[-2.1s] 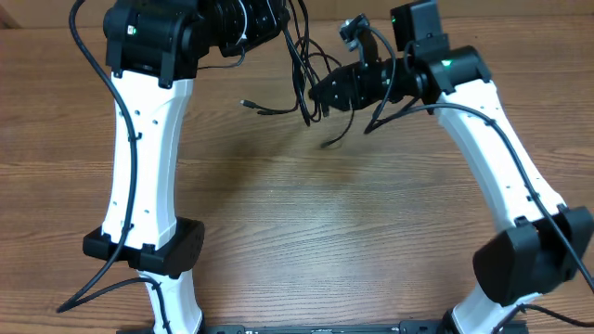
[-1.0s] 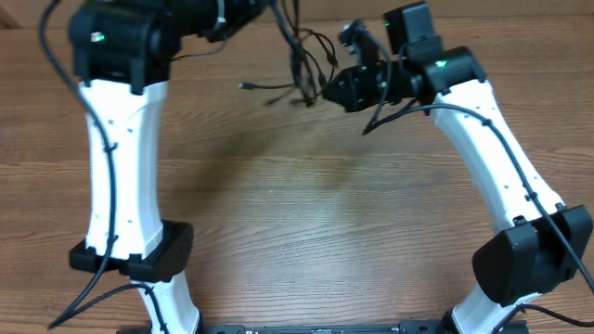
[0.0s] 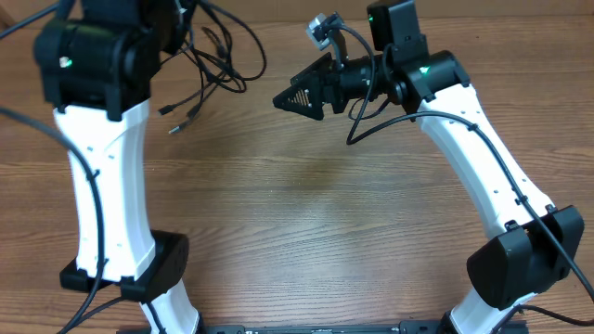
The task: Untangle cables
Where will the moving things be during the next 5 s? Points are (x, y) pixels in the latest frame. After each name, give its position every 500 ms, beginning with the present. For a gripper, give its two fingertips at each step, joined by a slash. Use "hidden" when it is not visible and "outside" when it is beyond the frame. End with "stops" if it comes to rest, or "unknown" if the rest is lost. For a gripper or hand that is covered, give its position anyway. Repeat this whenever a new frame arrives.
black cable with silver plug: (212, 56) (269, 28) (275, 42) (271, 50) (262, 49) (268, 45) (268, 44) (247, 60) (243, 63) (237, 97) (234, 97)
long thin black cable: (212, 70) (283, 39) (293, 58) (293, 68) (286, 71) (301, 79) (318, 85) (362, 111) (404, 139) (427, 128) (408, 153)
short black cable: (202, 79) (267, 51) (280, 68) (279, 78) (268, 80) (282, 81) (293, 81) (321, 105) (327, 109) (353, 115) (355, 119)
robot's left gripper: outside outside outside outside outside outside outside outside outside (196, 20)/(196, 20) (201, 38)/(201, 38)
robot's right gripper: (276, 102)/(290, 85) (272, 84)/(293, 62) (308, 64)/(334, 47) (345, 58)/(378, 50) (303, 82)/(320, 64) (270, 99)/(271, 95) (337, 72)/(337, 72) (428, 62)/(428, 62) (553, 85)/(553, 85) outside outside

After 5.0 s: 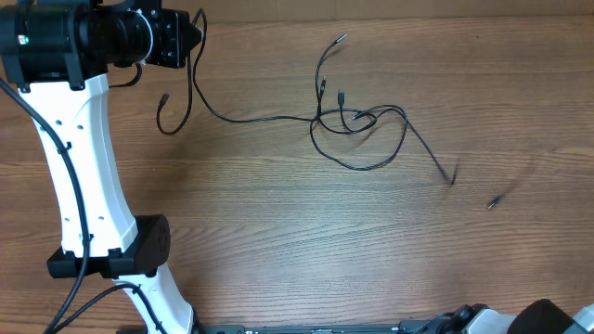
black cable with silver plug: (234, 97) (262, 132) (263, 132) (264, 132) (264, 132) (263, 132) (249, 125) (228, 120) (232, 117) stops
long thin black cable: (408, 153) (434, 174) stops
robot's left gripper: (201, 38)/(201, 38) (200, 47)/(251, 62) (249, 92)/(287, 108) (265, 102)/(300, 124) (279, 122)/(311, 134) (308, 136)/(308, 136) (274, 108)/(274, 108) (165, 43)/(165, 43) (178, 50)/(178, 50) (184, 55)/(184, 55) (191, 56)/(191, 56)
robot's right gripper: outside (480, 83)/(521, 63) (474, 84)/(519, 65) (472, 86)/(516, 68) (459, 90)/(500, 69) (452, 92)/(492, 68) (455, 87)/(497, 69) (390, 100)/(424, 93) (347, 109)/(383, 116) (350, 97)/(382, 116) (365, 115)/(378, 126)

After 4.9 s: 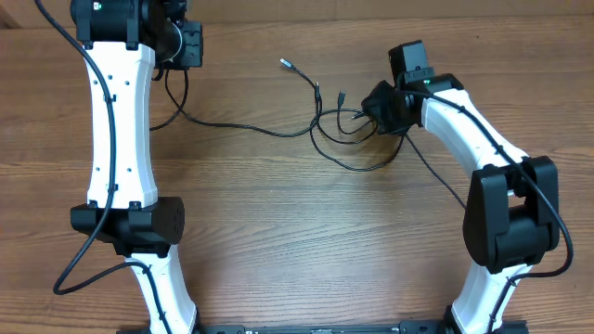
black cable with silver plug: (234, 115) (236, 115) (240, 114) (250, 111) (264, 112) (269, 113) stops
long thin black cable: (434, 174) (432, 173) (503, 163) (442, 147) (371, 134) (364, 130) stops
short black cable: (349, 124) (342, 124) (485, 112) (430, 84) (361, 71) (371, 73) (374, 74) (368, 79) (371, 77) (368, 78) (360, 81)
robot's left gripper: (189, 56)/(189, 56) (193, 56)/(193, 56) (193, 55)/(193, 55) (226, 50)/(226, 50) (262, 62)/(276, 62) (327, 73)/(342, 82) (317, 51)/(335, 66) (337, 59)/(345, 68) (332, 55)/(332, 55) (307, 47)/(321, 59) (320, 44)/(334, 58)
robot's right gripper: (369, 113)/(374, 118) (368, 120)/(368, 120) (537, 59)/(537, 59) (430, 27)/(430, 27) (364, 34)/(364, 34) (376, 38)/(376, 38) (378, 38)/(378, 38) (366, 42)/(366, 42) (373, 43)/(373, 43) (377, 40)/(377, 40) (359, 43)/(359, 43)

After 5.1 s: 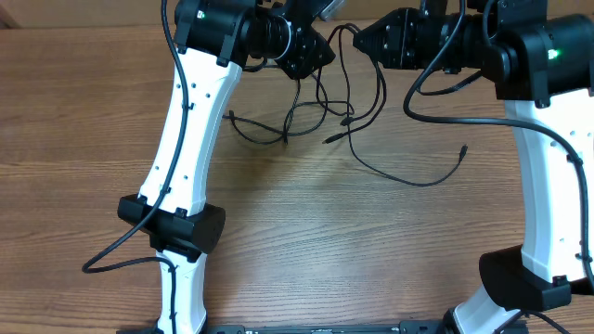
black cable with silver plug: (269, 113) (265, 110) (260, 107) stops
long thin black cable: (362, 130) (353, 134) (343, 138) (336, 141) (336, 141) (336, 141) (336, 139) (413, 93) (497, 117) (531, 126) (531, 126)
short black cable: (358, 82) (320, 74) (283, 66) (253, 60) (259, 57) (265, 56) (265, 56) (264, 54) (261, 52) (267, 85) (306, 60)
robot's left gripper: (321, 44)/(333, 56) (327, 47)/(327, 47) (236, 25)/(236, 25) (183, 12)/(184, 12) (198, 16)/(198, 17) (216, 24)/(216, 24) (214, 22)/(215, 23) (205, 22)/(205, 22) (204, 22)/(205, 22) (218, 35)/(218, 35) outside
robot's right gripper: (356, 44)/(356, 44) (343, 45)/(385, 53) (355, 43)/(403, 52) (308, 86)/(337, 85) (302, 123)/(327, 119) (301, 114)/(315, 105) (317, 117)/(317, 117) (567, 41)/(567, 41) outside (553, 19)/(574, 37) (355, 48)/(376, 27)

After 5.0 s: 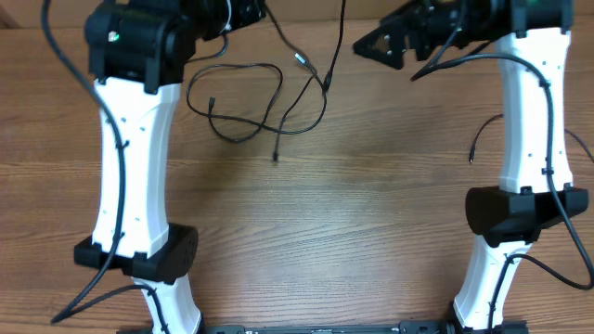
short black cable: (306, 60) (323, 60) (346, 90) (382, 75) (499, 108) (585, 152) (592, 174) stops
robot's left gripper: outside outside outside outside outside outside (235, 36)/(269, 35) (245, 82)/(266, 85) (202, 98)/(219, 99) (188, 97)/(213, 96) (178, 97)/(212, 95)
robot's right gripper: (355, 48)/(376, 27) (304, 55)/(320, 20) (312, 38)/(312, 38) (368, 26)/(368, 26) outside outside (544, 7)/(574, 15) (411, 26)/(452, 26) (332, 71)/(369, 71) (295, 75)/(331, 80) (262, 94)/(292, 99)

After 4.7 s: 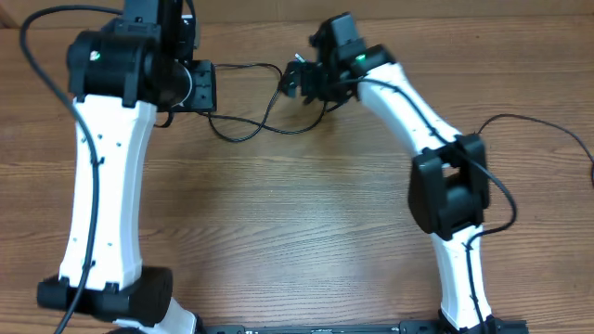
robot's left gripper: (182, 96)/(212, 94) (181, 99)/(215, 97) (188, 96)/(223, 94) (209, 96)/(244, 96) (209, 95)/(244, 96) (207, 93)/(244, 93) (206, 92)/(244, 92) (211, 90)/(249, 91) (211, 90)/(250, 91) (214, 91)/(252, 92) (216, 92)/(254, 92)
robot's right gripper: (278, 89)/(314, 94) (266, 100)/(293, 106) (267, 95)/(285, 99) (257, 97)/(258, 97) (251, 87)/(279, 94) (264, 91)/(299, 93) (290, 79)/(327, 74) (287, 84)/(319, 74) (279, 87)/(301, 79) (277, 82)/(299, 74) (292, 83)/(293, 83)

